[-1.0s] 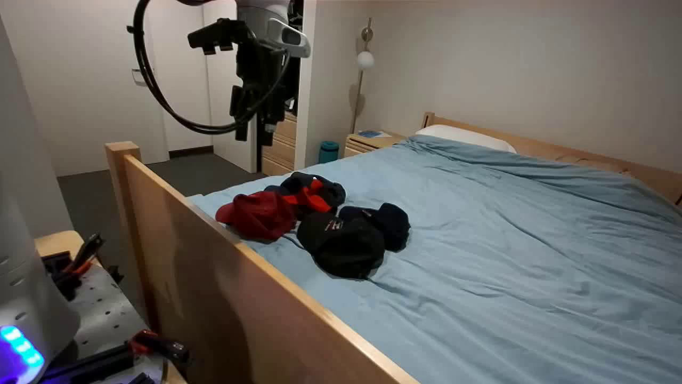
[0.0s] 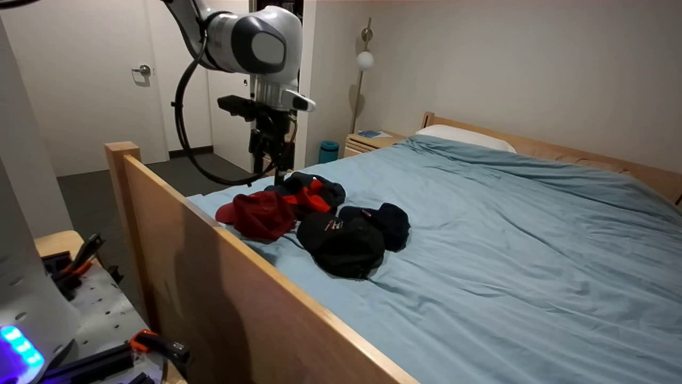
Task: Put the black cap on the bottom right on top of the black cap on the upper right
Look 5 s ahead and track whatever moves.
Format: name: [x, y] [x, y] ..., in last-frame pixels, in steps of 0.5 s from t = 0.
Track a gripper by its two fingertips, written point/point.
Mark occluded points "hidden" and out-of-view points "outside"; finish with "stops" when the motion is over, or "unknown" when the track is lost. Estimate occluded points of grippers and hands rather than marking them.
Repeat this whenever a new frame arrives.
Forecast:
black cap with logo: [342, 245] [342, 245] [342, 245] [342, 245] [342, 245] [342, 245] [343, 245] [344, 245] [348, 241] [357, 229] [373, 195]
gripper: [278, 185]/[259, 174] [289, 198]/[274, 189] [295, 200]/[280, 190] [312, 207]/[298, 198] [315, 211]/[300, 204] [318, 216]/[303, 209] [326, 221]/[314, 216] [327, 220]/[321, 218] [339, 209]/[338, 208] [356, 193]/[355, 193] [367, 151]/[366, 151]

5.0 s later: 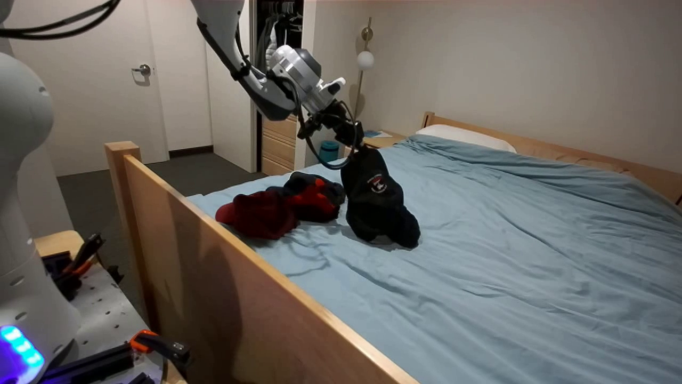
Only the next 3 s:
black cap with logo: [373, 195] [381, 193] [389, 191] [387, 210] [383, 206] [383, 211] [379, 217]
gripper: [367, 151]/[366, 151] [377, 126]/[376, 127] [372, 150]/[372, 151] [367, 172]/[366, 173] [355, 168]/[354, 169] [350, 170]/[350, 172] [351, 184]/[345, 190]

